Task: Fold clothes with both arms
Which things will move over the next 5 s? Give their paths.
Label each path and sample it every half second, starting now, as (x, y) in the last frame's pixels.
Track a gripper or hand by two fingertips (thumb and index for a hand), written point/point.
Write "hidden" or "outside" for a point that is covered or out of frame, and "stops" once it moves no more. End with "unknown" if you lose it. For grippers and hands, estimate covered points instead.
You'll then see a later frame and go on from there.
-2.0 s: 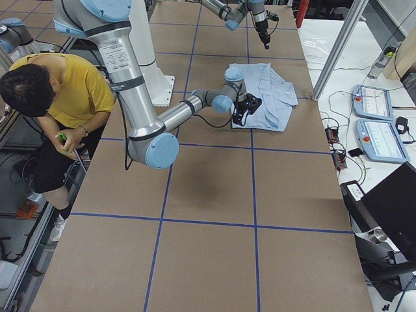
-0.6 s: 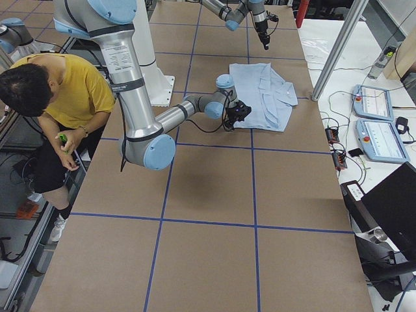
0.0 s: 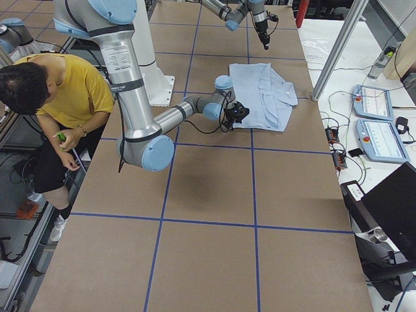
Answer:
light blue shirt: (261, 97) (261, 97) (261, 97) (248, 100) (223, 107) (198, 114) (197, 114) (197, 114) (197, 114) (197, 114) (202, 110)
green-handled stick: (72, 150) (72, 146) (73, 143) (73, 141) (72, 140) (72, 139) (72, 140) (73, 138) (74, 135) (75, 133) (75, 131)
hand on the left: (77, 164)/(77, 169) (79, 162)/(80, 167) (81, 161)/(83, 165) (82, 160)/(84, 164) (82, 160)/(83, 164) (81, 159)/(83, 164) (81, 159)/(83, 164) (82, 160)/(83, 165) (84, 160)/(85, 167) stops
hand on the right: (57, 134)/(61, 147) (58, 130)/(61, 142) (60, 127)/(62, 138) (61, 125)/(62, 136) (61, 124)/(62, 135) (62, 124)/(62, 135) (61, 123)/(62, 135) (62, 121)/(62, 132) (63, 115)/(63, 127) (63, 110)/(63, 122) (64, 108)/(63, 120)
robot's left gripper: (266, 50)/(267, 51) (266, 50)/(267, 51) (266, 50)/(267, 51) (261, 52)/(261, 52) (247, 52)/(247, 52) (238, 58)/(239, 58) (227, 64)/(231, 65) (214, 71)/(219, 72) (208, 76)/(213, 78) (209, 79)/(212, 81) (219, 77)/(219, 77)
robot's right gripper: (241, 123)/(232, 130) (237, 126)/(236, 126) (234, 121)/(234, 121) (211, 118)/(211, 118) (165, 109)/(165, 109) (143, 103)/(140, 106) (162, 98)/(151, 107) (208, 99)/(197, 110) (218, 105)/(208, 117) (220, 109)/(211, 121) (222, 111)/(212, 123)

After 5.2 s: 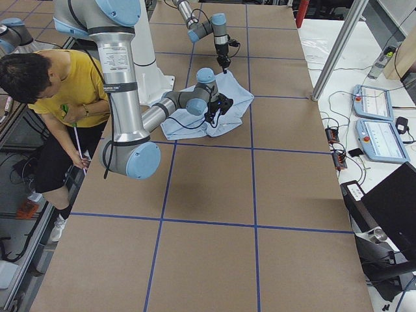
light blue shirt: (204, 108) (217, 102) (230, 96) (233, 95) stops
green-handled stick: (75, 131) (74, 134) (74, 136) (73, 138) (73, 140) (72, 141) (72, 140) (70, 138) (69, 136) (68, 133) (68, 132)
hand on the right: (64, 107)/(63, 120) (63, 111)/(61, 123) (61, 115)/(59, 127) (60, 118)/(58, 129) (58, 120)/(57, 130) (57, 121)/(56, 131) (57, 120)/(56, 131) (53, 120)/(54, 131) (51, 116)/(50, 126) (48, 112)/(46, 122) (47, 111)/(44, 121)
robot's left gripper: (225, 75)/(225, 75) (249, 69)/(249, 69) (271, 74)/(271, 74) (274, 75)/(276, 76) (275, 61)/(277, 61) (270, 48)/(272, 47) stops
robot's right gripper: (223, 112)/(214, 123) (224, 110)/(214, 122) (227, 105)/(218, 117) (227, 96)/(218, 108) (210, 88)/(204, 98) (200, 88)/(200, 98) (197, 91)/(200, 100) (196, 94)/(199, 102) (194, 102)/(197, 110) (194, 110)/(197, 117) (202, 98)/(206, 107)

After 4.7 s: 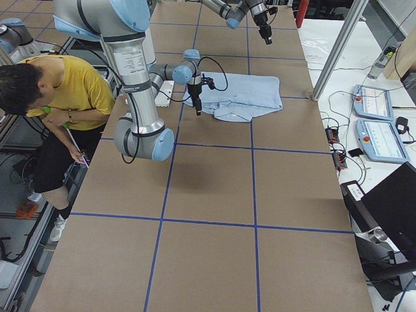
green-handled stick: (68, 131) (68, 132) (68, 134) (68, 135) (68, 135) (69, 135) (70, 135) (71, 137) stops
hand on the right: (47, 111)/(44, 120) (47, 112)/(44, 121) (47, 113)/(45, 123) (47, 114)/(45, 124) (48, 115)/(46, 125) (49, 116)/(47, 127) (50, 117)/(48, 128) stops
robot's right gripper: (196, 106)/(200, 114) (207, 93)/(210, 101) (211, 95)/(214, 102) (215, 103)/(219, 111) (217, 111)/(222, 119) (215, 108)/(217, 117) (206, 94)/(200, 104) (200, 91)/(189, 99) (197, 92)/(184, 98) (194, 95)/(181, 101) (192, 97)/(180, 103)

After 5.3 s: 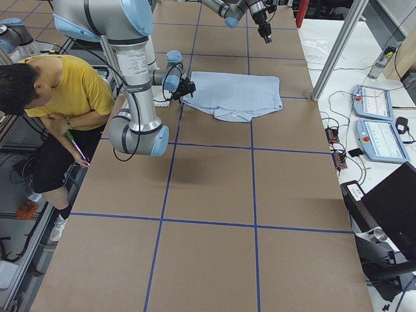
hand on the right: (51, 118)/(50, 128) (53, 118)/(53, 129) (55, 119)/(55, 129) (55, 117)/(54, 127) (53, 114)/(52, 124) (48, 110)/(46, 119) (47, 110)/(44, 118) stops
robot's left gripper: (268, 44)/(270, 43) (268, 44)/(270, 43) (267, 44)/(269, 43) (261, 45)/(264, 44) (249, 49)/(252, 48) (221, 62)/(225, 62) (203, 69)/(206, 70) (193, 73)/(197, 74) (188, 75)/(192, 76) (185, 76)/(189, 77) (185, 77)/(188, 78)

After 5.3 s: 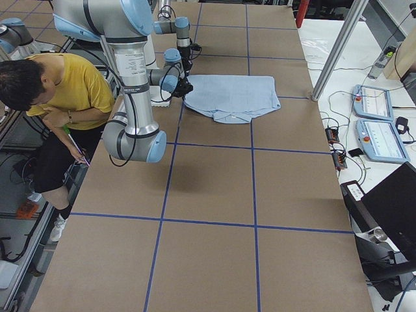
light blue shirt: (231, 97) (231, 97) (233, 97) (236, 97) (240, 97) (244, 97) (249, 97) stops
hand on the right: (48, 109)/(44, 118) (48, 106)/(43, 115) (47, 106)/(42, 115) (44, 109)/(41, 118) (42, 113)/(39, 121) stops
robot's left gripper: (187, 77)/(187, 77) (186, 75)/(186, 75) (185, 70)/(185, 70) (189, 61)/(189, 61) (214, 58)/(214, 58) (240, 64)/(240, 64) (258, 67)/(258, 67) (267, 68)/(267, 68) (269, 70)/(269, 70) (273, 65)/(275, 66) (274, 54)/(275, 55)
robot's right gripper: (184, 100)/(184, 100) (184, 100)/(184, 100) (185, 94)/(185, 94) (196, 89)/(196, 89) (218, 85)/(217, 85) (243, 89)/(243, 89) (264, 93)/(263, 93) (273, 94)/(273, 94) (275, 97)/(274, 98) (283, 102)/(275, 109) (288, 119)/(280, 131)

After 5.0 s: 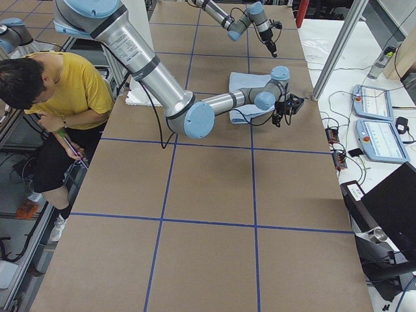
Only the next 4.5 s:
hand on the right: (40, 113)/(38, 122) (41, 115)/(39, 124) (41, 116)/(39, 126) (42, 117)/(41, 127) (43, 117)/(44, 128) (42, 118)/(42, 130) (41, 120)/(40, 131) (40, 122)/(38, 133) outside outside
robot's left gripper: (273, 53)/(275, 54) (268, 28)/(268, 29) (258, 9)/(256, 12) (250, 0)/(247, 5) outside/(245, 3) outside/(244, 2) outside/(242, 3) outside/(241, 1) outside outside
robot's right gripper: (288, 121)/(280, 133) (290, 154)/(288, 169) (285, 181)/(286, 201) (268, 162)/(270, 183) (262, 151)/(264, 171) (260, 152)/(262, 172) (251, 165)/(252, 186) (235, 190)/(237, 211) (232, 191)/(233, 212) (233, 187)/(234, 209)

